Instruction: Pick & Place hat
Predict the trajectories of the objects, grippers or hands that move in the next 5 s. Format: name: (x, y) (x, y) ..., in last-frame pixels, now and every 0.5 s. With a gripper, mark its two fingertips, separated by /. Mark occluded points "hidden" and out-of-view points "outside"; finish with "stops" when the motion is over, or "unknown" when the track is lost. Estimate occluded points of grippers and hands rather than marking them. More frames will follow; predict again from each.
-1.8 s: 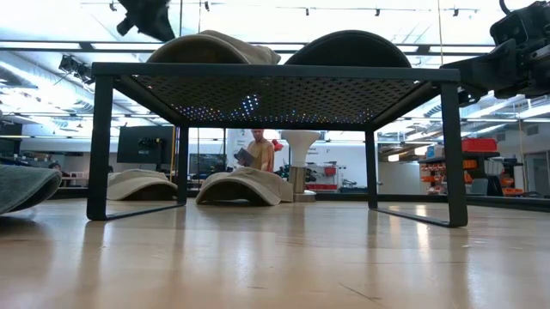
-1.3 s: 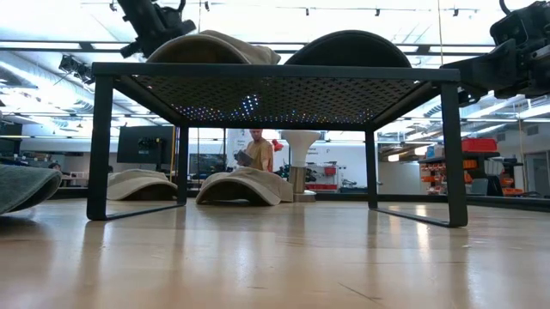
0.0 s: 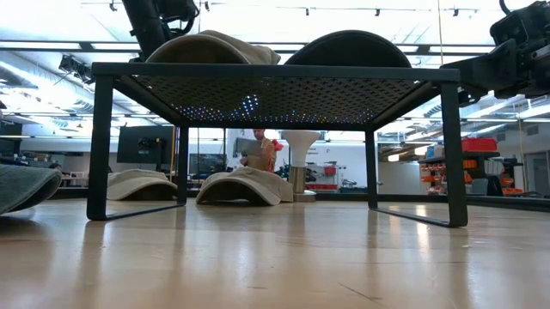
robot's left gripper: (172, 96)/(173, 96) (164, 106)/(172, 107) (150, 127)/(161, 127) (145, 141)/(154, 142) (145, 157)/(154, 159) (140, 167)/(150, 168) (145, 171)/(154, 172) (146, 171)/(153, 172) stops

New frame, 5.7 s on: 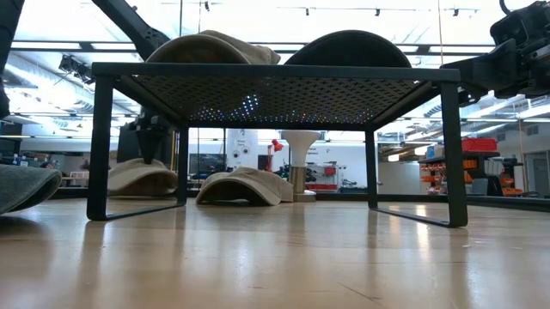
beige baseball cap: (141, 178) (144, 157) (162, 122) hidden hidden (207, 52) (217, 34) (220, 15) (216, 6) (208, 7) (205, 12)
robot's left gripper: (149, 160)/(149, 160) (156, 135)/(156, 135) (174, 97)/(174, 97) (178, 70)/(179, 70) (186, 52)/(186, 52) (199, 34)/(199, 34) (205, 20)/(205, 20) (206, 0)/outside outside outside outside

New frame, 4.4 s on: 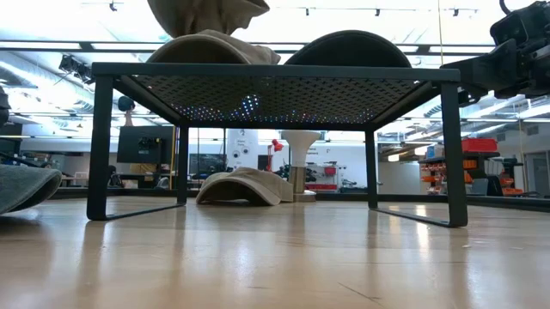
beige baseball cap: (209, 6) (206, 9) (200, 20) (199, 21) (199, 19) (206, 21) (213, 28) (211, 33) (211, 33) stops
robot's left gripper: outside outside outside outside outside outside (204, 11)/(204, 10) (197, 14)/(197, 14) (198, 15)/(197, 13) (209, 15)/(205, 6) (212, 20)/outside

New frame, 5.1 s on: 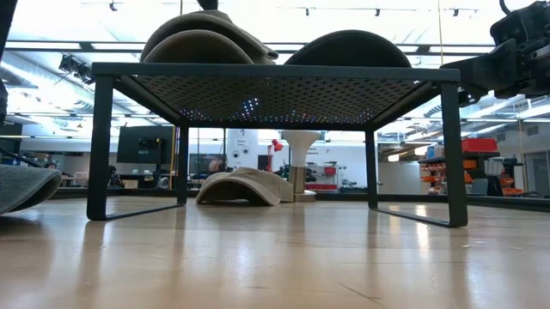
robot's left gripper: (211, 20)/outside (200, 12)/outside outside outside outside outside outside outside outside outside outside

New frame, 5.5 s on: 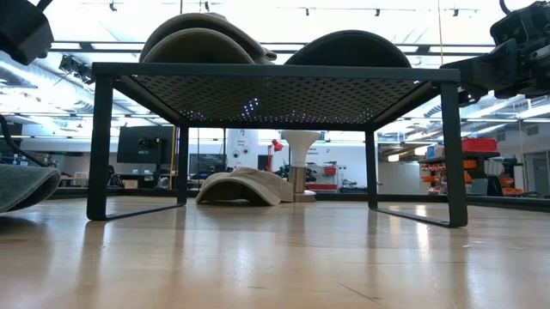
dark gray baseball cap: (17, 188) (13, 160) (19, 108) (50, 23) (41, 4) hidden hidden hidden hidden hidden (230, 1)

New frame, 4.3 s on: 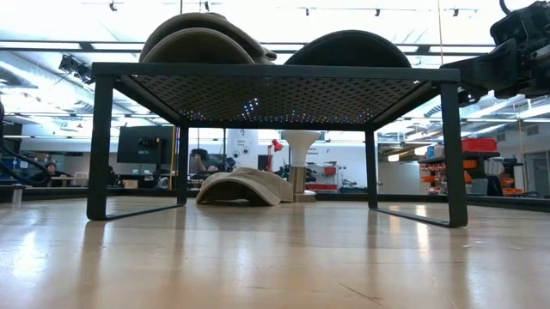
dark gray baseball cap: hidden (203, 1) (272, 2) (312, 7) (323, 11) (330, 15) (339, 21) stops

